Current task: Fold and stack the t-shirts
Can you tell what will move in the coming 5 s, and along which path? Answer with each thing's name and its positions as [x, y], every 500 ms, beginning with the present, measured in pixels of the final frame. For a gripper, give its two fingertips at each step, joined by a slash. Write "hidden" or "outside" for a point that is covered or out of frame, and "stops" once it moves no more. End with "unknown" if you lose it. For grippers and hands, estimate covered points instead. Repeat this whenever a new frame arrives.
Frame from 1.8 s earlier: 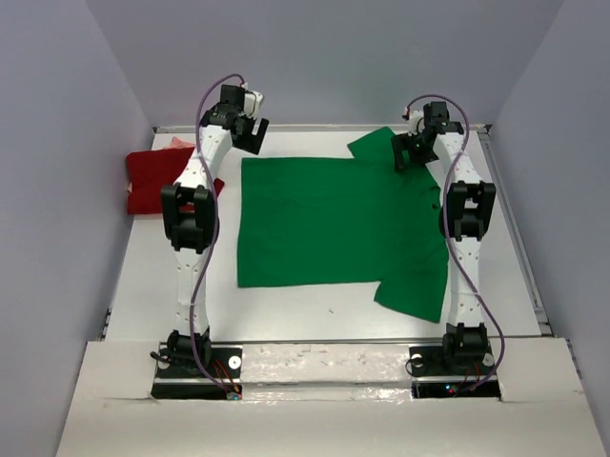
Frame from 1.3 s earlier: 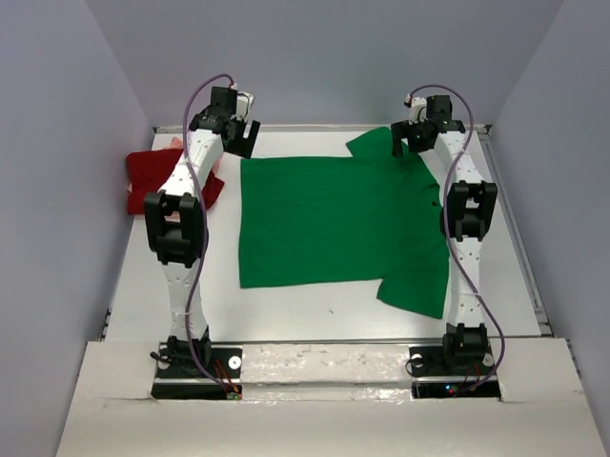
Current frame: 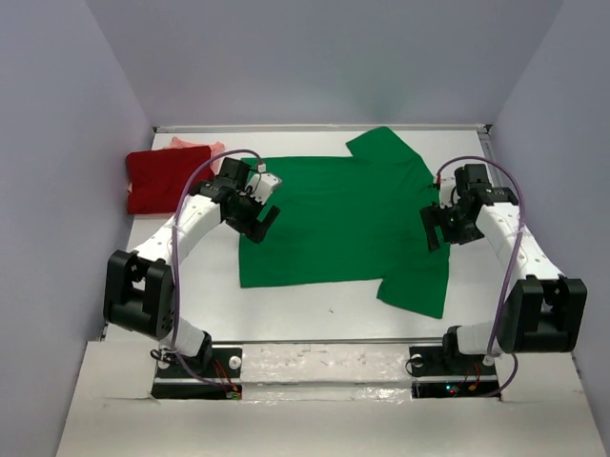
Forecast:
robot's left gripper: [239, 221]/[263, 239] [230, 232]/[255, 250] [225, 228]/[250, 247] [226, 232]/[251, 251] [229, 244]/[248, 263] [230, 263]/[246, 281] [230, 274]/[240, 290] [234, 281]/[244, 297] [242, 277]/[250, 289] [251, 286]/[251, 286] [247, 268]/[247, 268]
robot's right gripper: [428, 249]/[458, 243] [427, 254]/[449, 252] [436, 255]/[456, 254] [447, 261]/[447, 261] [447, 261]/[447, 261] [447, 260]/[447, 260] [447, 260]/[447, 260] [447, 259]/[447, 259] [446, 258]/[446, 258] [446, 257]/[446, 257] [447, 251]/[447, 251]

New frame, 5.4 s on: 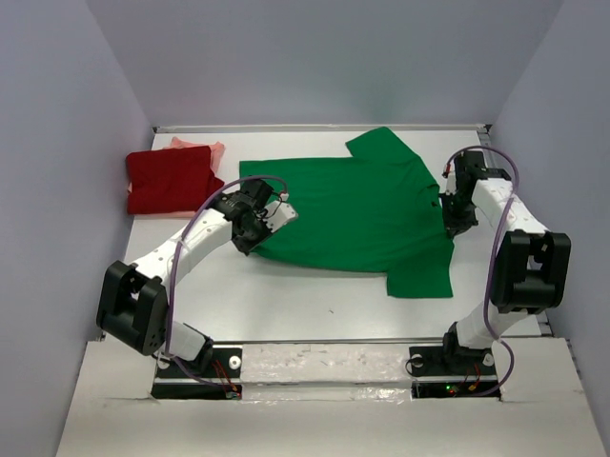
green t-shirt: [354, 213] [354, 203] [351, 199] [350, 197] [350, 196] [350, 195] [350, 194] [349, 193] stops
robot's left gripper: [246, 247]/[246, 247] [244, 236]/[244, 236] [247, 217]/[247, 217] [248, 208]/[248, 208] [251, 211]/[251, 211] [249, 213]/[249, 213] [249, 214]/[249, 214] [247, 211]/[247, 211] [243, 207]/[243, 207] [232, 195]/[246, 213] [228, 193]/[244, 214]
robot's right gripper: [451, 236]/[451, 236] [451, 215]/[451, 215] [447, 211]/[447, 211] [445, 204]/[445, 204] [441, 200]/[441, 200] [436, 196]/[436, 196] [434, 195]/[434, 195] [435, 195]/[435, 195] [439, 193]/[439, 193] [435, 193]/[438, 193] [428, 189]/[444, 187]

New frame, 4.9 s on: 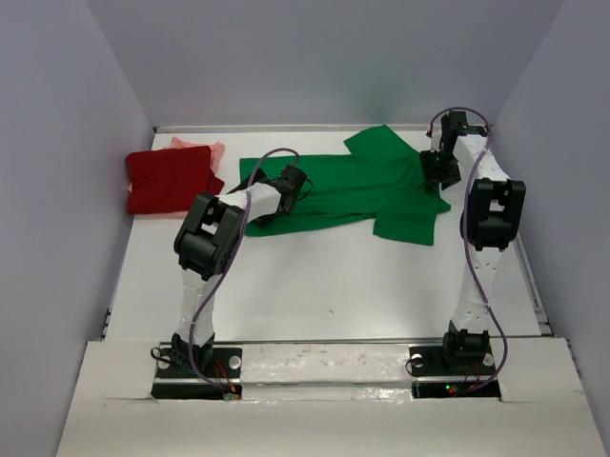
robot's left gripper: [229, 194]/[245, 215] [214, 172]/[238, 190] [192, 196]/[220, 212] [185, 202]/[215, 216] [179, 208]/[209, 221] [161, 212]/[194, 219] [161, 214]/[194, 220] [163, 215]/[195, 222] stops
robot's right gripper: [427, 191]/[443, 189] [440, 193]/[458, 189] [431, 201]/[445, 199] [435, 227]/[449, 224] [443, 243]/[452, 232] [434, 248]/[439, 235] [419, 251]/[422, 239] [406, 250]/[409, 238] [398, 248]/[401, 236] [401, 238]/[401, 237] [402, 238]/[402, 238]

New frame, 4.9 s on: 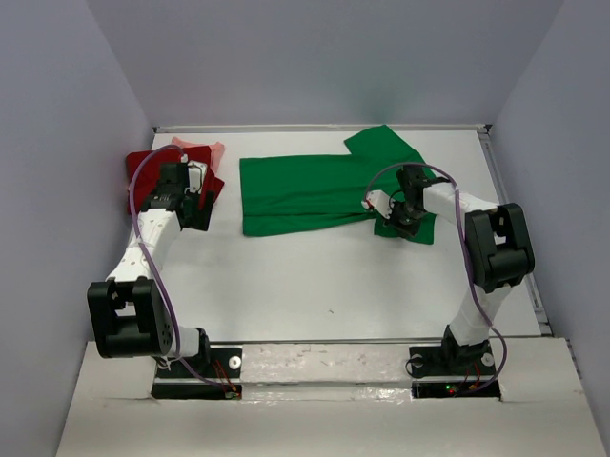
robot's right gripper: [402, 237]/[402, 237] [404, 208]/[404, 208] [402, 196]/[402, 196] [397, 180]/[397, 180] [391, 167]/[391, 167] [388, 160]/[388, 160] [387, 154]/[387, 154] [385, 150]/[385, 150] [383, 156]/[388, 149] [384, 149]/[392, 136] [389, 175]/[395, 165]

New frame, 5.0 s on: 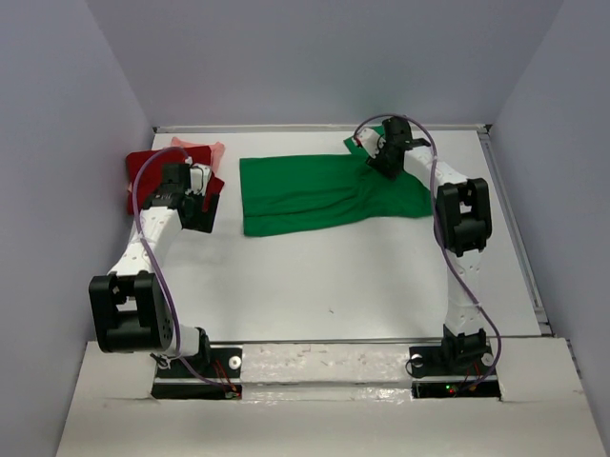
robot's right gripper: [389, 175]/[395, 165] [391, 178]/[396, 172] [394, 175]/[398, 169] [393, 177]/[396, 172] [391, 178]/[395, 173] [392, 177]/[392, 177] [393, 159]/[393, 159] [394, 160]/[394, 160] [395, 153]/[395, 153] [397, 149]/[397, 149] [391, 153]/[405, 135]

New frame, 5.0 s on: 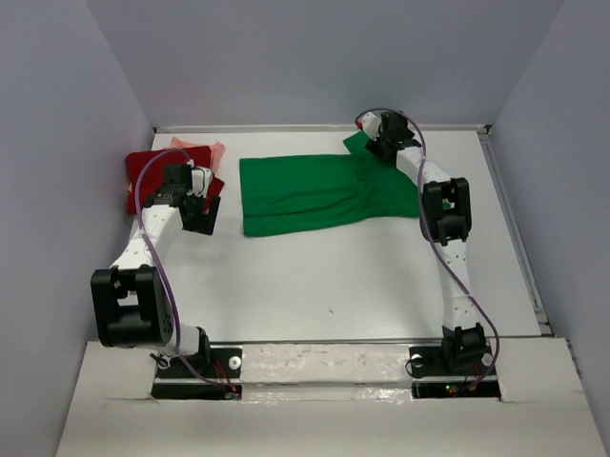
robot's left gripper: [174, 222]/[205, 230] [177, 222]/[208, 230] [192, 215]/[222, 225] [227, 218]/[252, 236] [242, 228]/[263, 245] [246, 226]/[266, 243] [254, 234]/[256, 236] [252, 235]/[252, 235] [250, 234]/[250, 234] [249, 235]/[249, 235] [245, 233]/[245, 233]
robot's right gripper: [391, 153]/[405, 135] [399, 147]/[413, 128] [423, 112]/[447, 93] [428, 189]/[454, 174] [408, 215]/[430, 205] [409, 206]/[431, 197] [418, 205]/[440, 196] [432, 208]/[451, 203] [437, 210]/[451, 208] [440, 209]/[440, 209] [451, 213]/[451, 213]

